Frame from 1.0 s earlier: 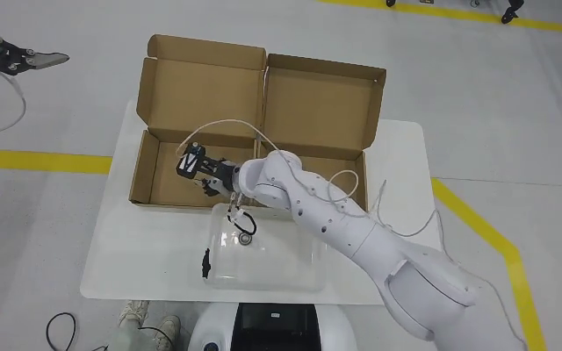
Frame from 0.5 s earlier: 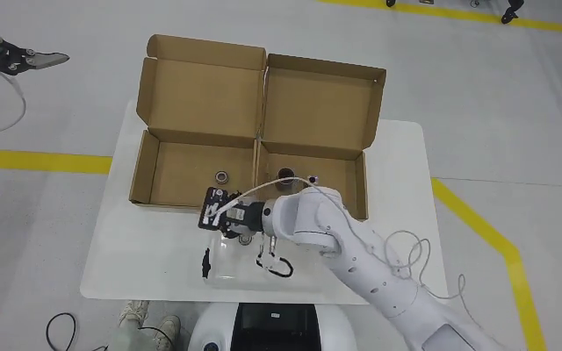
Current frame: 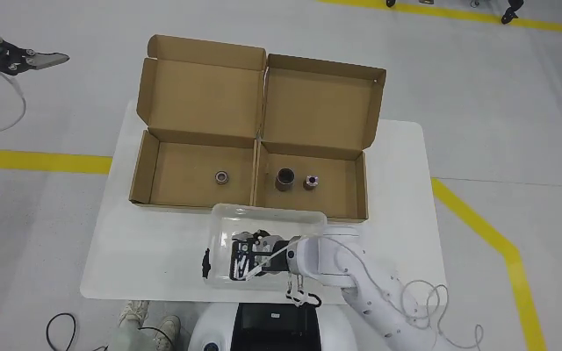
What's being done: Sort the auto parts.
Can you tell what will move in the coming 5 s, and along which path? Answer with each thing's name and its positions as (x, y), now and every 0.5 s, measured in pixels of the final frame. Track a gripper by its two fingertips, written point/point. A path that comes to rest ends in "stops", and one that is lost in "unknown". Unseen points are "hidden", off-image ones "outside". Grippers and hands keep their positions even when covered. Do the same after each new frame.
tapered roller bearing: (245, 238) (245, 238) hidden hidden (241, 237) (239, 231) (246, 205) (260, 205) (285, 203) (282, 196) (275, 192)
robot's right gripper: (235, 264)/(237, 241) (242, 266)/(245, 238) (242, 255)/(246, 229) (240, 246)/(242, 233) (232, 243)/(233, 237) (233, 237)/(234, 230) (239, 213)/(241, 205) (256, 214)/(259, 205) (283, 213)/(285, 204) (283, 206)/(285, 197) (272, 200)/(275, 192)

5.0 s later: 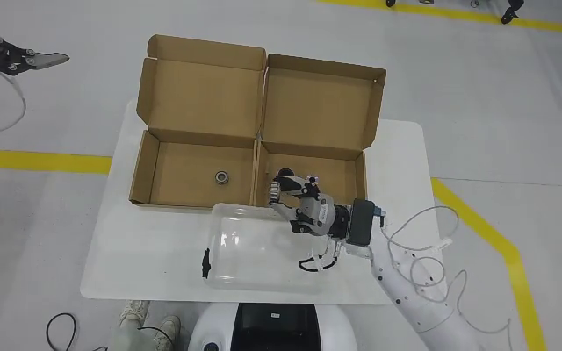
tapered roller bearing: (275, 192) (241, 180) (220, 178) hidden (227, 194) stops
robot's right gripper: (272, 200)/(275, 192) (235, 185)/(238, 179) (213, 183)/(216, 178) (213, 182)/(215, 178) (217, 179)/(220, 175) (211, 183)/(225, 162) (208, 187)/(226, 155) (240, 209)/(270, 154) (297, 203)/(334, 162) (342, 216)/(384, 187) (362, 228)/(410, 204)

